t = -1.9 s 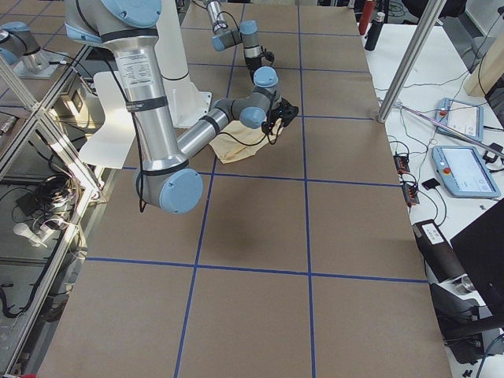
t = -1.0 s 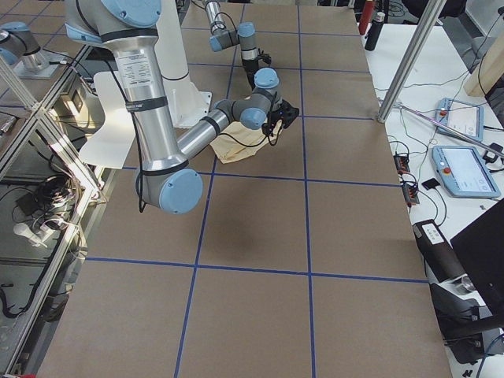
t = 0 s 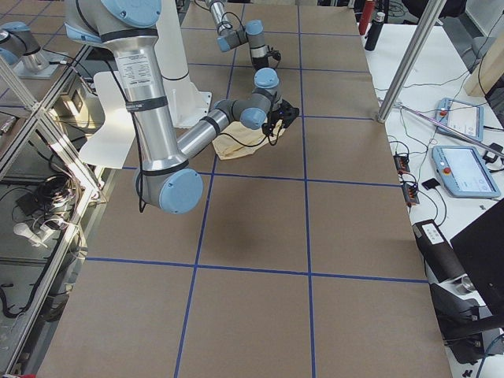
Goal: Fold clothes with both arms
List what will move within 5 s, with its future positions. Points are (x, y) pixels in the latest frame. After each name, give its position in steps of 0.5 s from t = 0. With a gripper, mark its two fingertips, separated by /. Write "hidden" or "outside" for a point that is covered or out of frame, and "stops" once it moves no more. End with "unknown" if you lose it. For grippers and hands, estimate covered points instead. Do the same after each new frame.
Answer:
pale yellow shirt: (248, 128) (274, 111) stops
robot's left gripper: (283, 90)/(283, 90) (314, 86)/(314, 86) (319, 80)/(322, 81) (319, 77)/(322, 77) (319, 76)/(321, 76) (319, 75)/(321, 76) (318, 75)/(321, 75) (318, 74)/(320, 75) (307, 71)/(310, 71) (268, 79)/(271, 79) (244, 87)/(248, 88)
robot's right gripper: (285, 121)/(272, 135) (280, 119)/(268, 133) (267, 111)/(254, 124) (249, 107)/(235, 118) (241, 111)/(227, 121) (241, 115)/(227, 124) (239, 117)/(230, 123) (235, 118)/(234, 118) stops

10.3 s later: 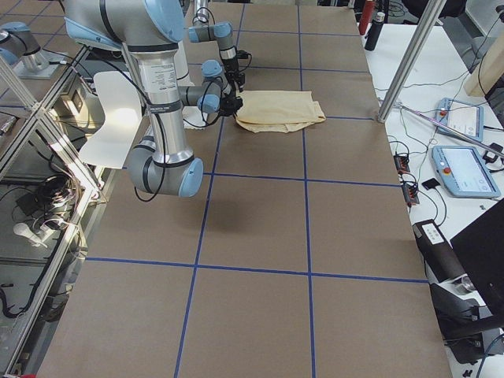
pale yellow shirt: (277, 109) (277, 109) (277, 109) (276, 110) (274, 110) (274, 110) (281, 110) (288, 110) (294, 111) (300, 111) (301, 111)
robot's left gripper: (235, 91)/(241, 92) (236, 92)/(240, 93) (237, 92)/(239, 92) (236, 90)/(236, 90) (228, 83)/(228, 83) (248, 76)/(248, 76) (281, 80)/(281, 80) (297, 83)/(298, 83) (305, 83)/(305, 83) (311, 83)/(311, 83) (313, 83)/(313, 83)
robot's right gripper: (236, 117)/(235, 117) (237, 116)/(236, 117) (237, 116)/(236, 117) (236, 116)/(235, 117) (228, 114)/(227, 114) (254, 109)/(253, 110) (285, 111)/(284, 112) (304, 115)/(303, 116) (310, 117)/(309, 118) (316, 116)/(315, 116) (319, 117)/(318, 118)

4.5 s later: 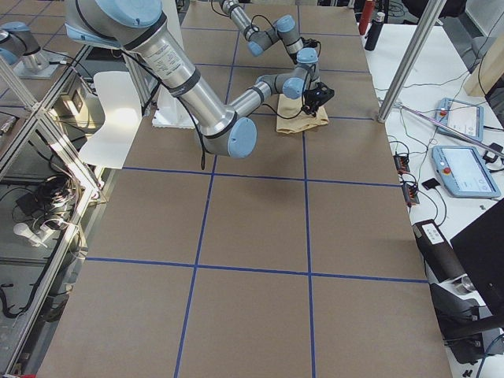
robot's left gripper: (311, 83)/(312, 83) (313, 84)/(313, 84) (319, 79)/(320, 79) (320, 73)/(322, 74) (311, 53)/(311, 54) (312, 23)/(311, 25) outside outside outside outside outside
robot's right gripper: (316, 115)/(315, 116) (319, 117)/(318, 118) (334, 110)/(324, 118) (338, 109)/(325, 120) (334, 128)/(325, 144) (322, 159)/(319, 178) (305, 195)/(306, 219) (290, 217)/(292, 242) (282, 223)/(284, 249) stops

